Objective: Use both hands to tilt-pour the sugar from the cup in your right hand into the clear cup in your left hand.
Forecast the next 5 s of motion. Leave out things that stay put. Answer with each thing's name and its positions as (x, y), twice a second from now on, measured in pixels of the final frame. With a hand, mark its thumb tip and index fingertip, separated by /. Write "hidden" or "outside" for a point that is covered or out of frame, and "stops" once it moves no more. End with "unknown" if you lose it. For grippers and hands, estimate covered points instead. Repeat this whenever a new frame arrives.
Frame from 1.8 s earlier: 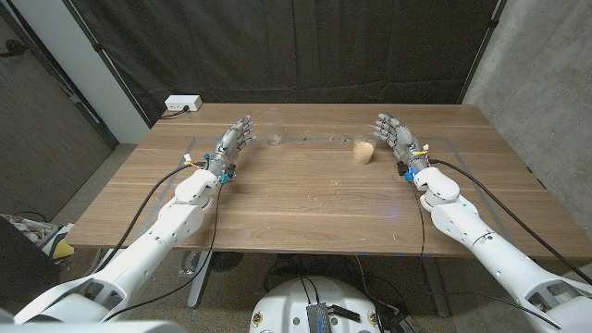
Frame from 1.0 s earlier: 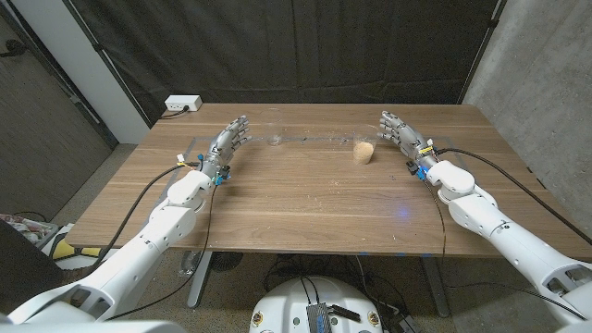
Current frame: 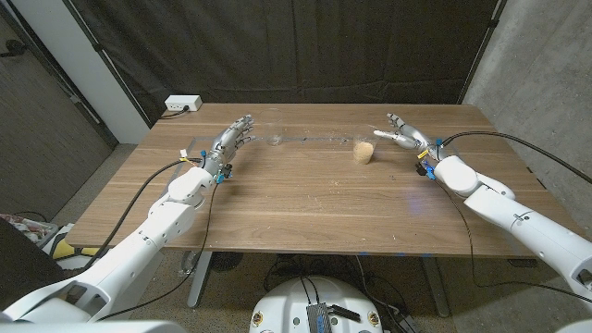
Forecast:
left robot hand: (253, 121)/(251, 115) (256, 120)/(254, 114) (259, 119)/(259, 113) (261, 117)/(262, 112) (263, 119)/(264, 114) (262, 121)/(262, 116) (257, 122)/(257, 116) (252, 124)/(253, 117) stops
right robot hand: (374, 132)/(388, 115) (376, 142)/(387, 120) (381, 153)/(391, 129) (386, 159)/(396, 135) (383, 161)/(396, 137) (374, 160)/(387, 139) (366, 156)/(381, 137) (359, 151)/(374, 135) (353, 148)/(368, 134) (350, 144)/(365, 131) (347, 140)/(364, 130)

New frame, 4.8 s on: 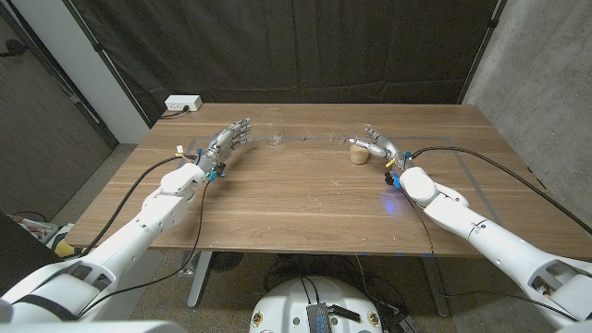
clear plastic cup with sugar: (361, 143) (358, 142) (357, 139) (357, 137) (356, 136) (358, 135) (364, 134) (373, 133) (381, 129) (385, 124) (385, 121)
right robot hand: (348, 140)/(364, 130) (346, 140)/(363, 130) (346, 139)/(362, 129) (346, 137)/(361, 127) (346, 135)/(359, 126) (349, 133)/(362, 124) (357, 132)/(367, 122) (365, 128)/(374, 119) (375, 123)/(381, 115) (380, 117)/(387, 110) (380, 114)/(389, 108)

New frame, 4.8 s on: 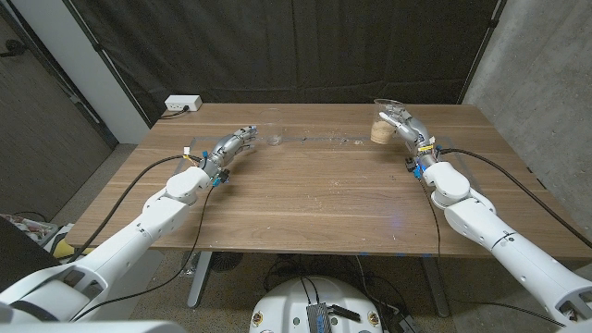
clear plastic cup with sugar: (386, 120) (385, 121) (385, 123) (385, 126) (386, 128) (388, 129) (389, 130) (392, 130) stops
left robot hand: (254, 132)/(256, 128) (254, 130)/(253, 125) (250, 133)/(245, 124) (245, 138)/(236, 123) (242, 141)/(228, 123) (243, 140)/(224, 120) (245, 137)/(225, 118) (251, 132)/(228, 116) (258, 129)/(236, 114) (265, 125)/(244, 111) (270, 126)/(250, 112)

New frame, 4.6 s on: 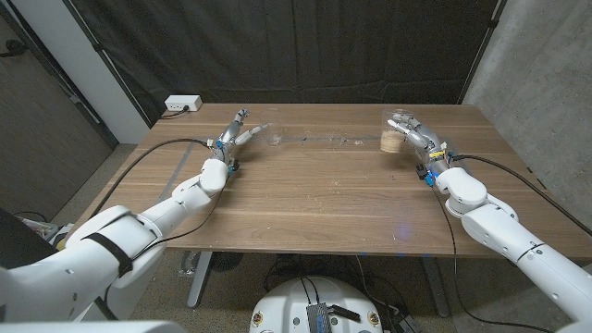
clear plastic cup with sugar: (395, 130) (396, 130) (396, 129) (397, 129) (399, 130) (401, 130) (405, 134) (407, 137) stops
left robot hand: (266, 125)/(245, 111) (271, 126)/(251, 112) (275, 127)/(256, 113) (279, 128)/(262, 114) (285, 125)/(268, 114) (288, 126)/(272, 116) (290, 128)/(277, 119) (294, 129)/(281, 122) stops
right robot hand: (388, 121)/(394, 117) (389, 120)/(395, 116) (390, 119)/(396, 115) (390, 118)/(397, 114) (393, 119)/(399, 115) (397, 120)/(402, 116) (399, 124)/(405, 119) (401, 128)/(406, 123) stops

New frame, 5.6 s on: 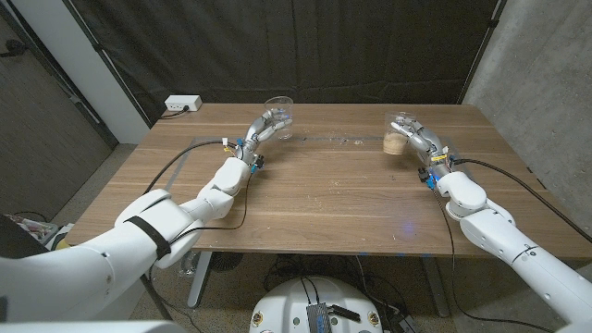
clear plastic cup with sugar: (397, 132) (394, 128) (395, 126) (395, 124) (394, 123) (398, 116) (403, 101) (404, 81) (403, 63) (391, 48) (378, 38)
empty clear plastic cup: (281, 117) (276, 114) (272, 116) (268, 118) (265, 114) (269, 114) (273, 115) (278, 118) (282, 121) stops
left robot hand: (291, 120)/(283, 111) (287, 119)/(277, 109) (283, 120)/(273, 110) (280, 120)/(270, 111) (277, 116)/(268, 109) (280, 116)/(272, 109) (285, 118)/(277, 110) (288, 120)/(281, 112) (292, 123)/(286, 115) stops
right robot hand: (392, 124)/(398, 119) (389, 119)/(395, 115) (389, 117)/(395, 112) (389, 115)/(395, 110) (389, 114)/(394, 110) (392, 107)/(398, 103) (397, 94)/(402, 88) (397, 74)/(402, 68) (395, 56)/(400, 49) (382, 43)/(385, 34) (369, 33)/(372, 24)

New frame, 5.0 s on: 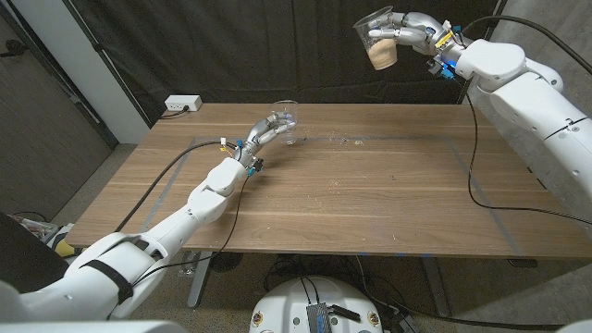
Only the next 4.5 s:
clear plastic cup with sugar: (378, 38) (367, 47) (355, 55) (345, 65) (339, 77) (336, 87) (336, 90) (336, 93) (336, 95) (337, 98)
empty clear plastic cup: (286, 122) (289, 123) (293, 124) (296, 125) (297, 127) (298, 127) (301, 126) (305, 126) stops
left robot hand: (295, 125)/(290, 116) (298, 126)/(294, 117) (302, 128)/(298, 118) (305, 129)/(302, 119) (305, 130)/(303, 119) (306, 130)/(303, 119) (310, 129)/(306, 119) (313, 128)/(309, 118) stops
right robot hand: (369, 33)/(372, 24) (357, 44)/(359, 34) (345, 54)/(345, 45) (334, 66)/(334, 55) (328, 79)/(328, 69) (326, 89)/(324, 79) (326, 93)/(323, 83) (327, 97)/(322, 87) (327, 100)/(323, 90) (328, 104)/(324, 94)

